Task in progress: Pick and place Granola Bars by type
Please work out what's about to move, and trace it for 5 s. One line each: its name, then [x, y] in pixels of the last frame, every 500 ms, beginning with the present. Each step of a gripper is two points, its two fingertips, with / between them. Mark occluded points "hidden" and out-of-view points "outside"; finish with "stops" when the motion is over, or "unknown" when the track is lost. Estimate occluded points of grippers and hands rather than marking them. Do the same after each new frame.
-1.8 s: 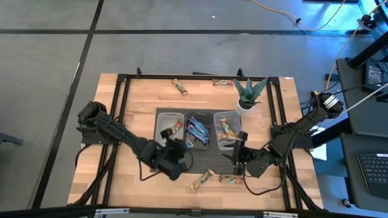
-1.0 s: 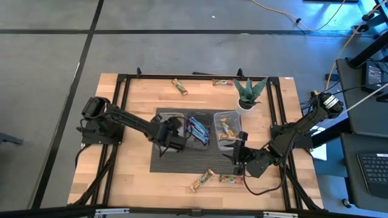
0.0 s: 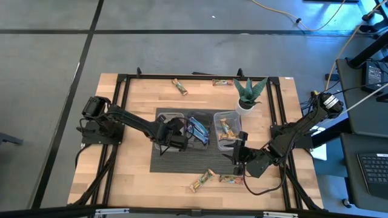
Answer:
granola bar with red end: [230, 179] [230, 179] [230, 179] [230, 179] [230, 179] [230, 179] [230, 179] [230, 178] [231, 179] [225, 174] [220, 168]
robot's left gripper: [176, 126]/[178, 129] [177, 125]/[180, 129] [187, 126]/[190, 131] [198, 141]/[200, 147] [198, 141]/[200, 147] [198, 140]/[200, 146] [198, 140]/[200, 146] [198, 140]/[200, 146] [198, 140]/[200, 146] [198, 144]/[200, 149] [216, 153]/[217, 159]
robot's right gripper: [222, 154]/[224, 146] [222, 159]/[223, 151] [230, 180]/[228, 172] [231, 181]/[231, 174] [230, 183]/[230, 176] [229, 183]/[230, 173] [228, 186]/[228, 173] [227, 182]/[227, 173] [228, 182]/[228, 176] [224, 178]/[224, 173] [216, 166]/[217, 160]

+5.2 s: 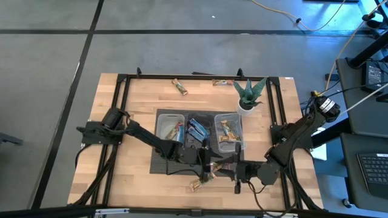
granola bar with red end: [219, 167] [218, 168] [218, 167] [217, 167] [217, 167] [217, 167] [216, 165] [211, 157] [188, 133] [182, 129] [179, 131]
robot's left gripper: [223, 158]/[223, 166] [228, 159]/[227, 170] [229, 158]/[227, 170] [229, 162]/[226, 174] [229, 163]/[227, 173] [229, 165]/[227, 172] [228, 166]/[227, 171] [222, 154]/[222, 159] [189, 133]/[192, 136] [175, 132]/[178, 135] [171, 135]/[175, 137]
robot's right gripper: [215, 170]/[215, 163] [215, 171]/[215, 165] [215, 171]/[215, 164] [214, 170]/[214, 163] [214, 170]/[214, 163] [214, 170]/[214, 163] [215, 172]/[215, 165] [222, 174]/[224, 159] [222, 175]/[223, 160] [221, 176]/[221, 161] [223, 181]/[221, 166]

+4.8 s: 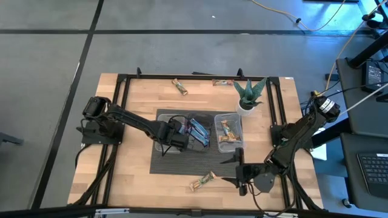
robot's left gripper: [173, 135]/[176, 138] [171, 138]/[174, 140] [171, 139]/[174, 141] [171, 137]/[175, 141] [173, 131]/[177, 136] [182, 134]/[185, 139] [200, 167]/[198, 174] [200, 162]/[198, 169] [186, 153]/[183, 160] [182, 150]/[180, 157] [182, 150]/[180, 157]
robot's right gripper: [222, 178]/[221, 164] [223, 181]/[221, 167] [223, 181]/[221, 167] [223, 181]/[221, 167] [218, 184]/[214, 170] [212, 189]/[206, 177] [209, 188]/[203, 176] [209, 188]/[204, 177] [207, 184]/[203, 173] stops

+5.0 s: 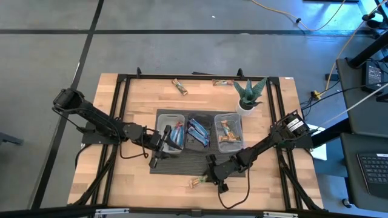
green and gold granola bar: [201, 180] [201, 180] [202, 181] [203, 181] [202, 182] [202, 182] [202, 182] [202, 182] [202, 182] [214, 154] [221, 139]
robot's right gripper: [206, 182]/[204, 176] [206, 182]/[204, 176] [207, 182]/[205, 176] [210, 180]/[208, 175] [209, 186]/[207, 180] [207, 188]/[204, 177] [205, 186]/[203, 177] [205, 184]/[204, 179] [204, 183]/[203, 180] [210, 166]/[210, 162] [228, 136]/[231, 133]

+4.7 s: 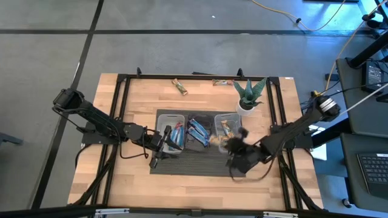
green and gold granola bar: [219, 140] [221, 137] [224, 134] [226, 131] stops
robot's left gripper: [182, 151]/[180, 157] [183, 149]/[181, 156] [183, 149]/[181, 156] [183, 149]/[180, 156] [189, 131]/[187, 143] [187, 96]/[190, 107] [175, 81]/[182, 89] [171, 71]/[177, 80] [178, 79]/[177, 89] [183, 80]/[181, 90] [183, 83]/[181, 93]
robot's right gripper: [222, 147]/[223, 143] [230, 132]/[232, 130] [229, 134]/[232, 131] [227, 134]/[230, 131] [226, 136]/[231, 131] [225, 136]/[229, 130] [224, 133]/[228, 128] stops

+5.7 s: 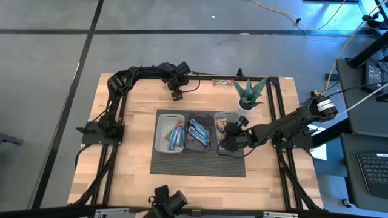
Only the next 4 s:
green and gold granola bar: [173, 87] [172, 90] [171, 88] [185, 91] [202, 107] [208, 127] [212, 132] [215, 133] [217, 136]
robot's left gripper: [175, 88]/[177, 96] [175, 91]/[176, 95] [175, 89]/[176, 92] [188, 93]/[189, 96] [211, 110]/[208, 114] [213, 132]/[209, 136] [216, 133]/[212, 137] stops
robot's right gripper: [223, 131]/[227, 126] [223, 131]/[227, 126] [223, 131]/[227, 126] [219, 132]/[222, 126] [212, 129]/[215, 122] [210, 133]/[212, 125] [207, 135]/[210, 127] [207, 136]/[209, 128] [210, 138]/[212, 130]

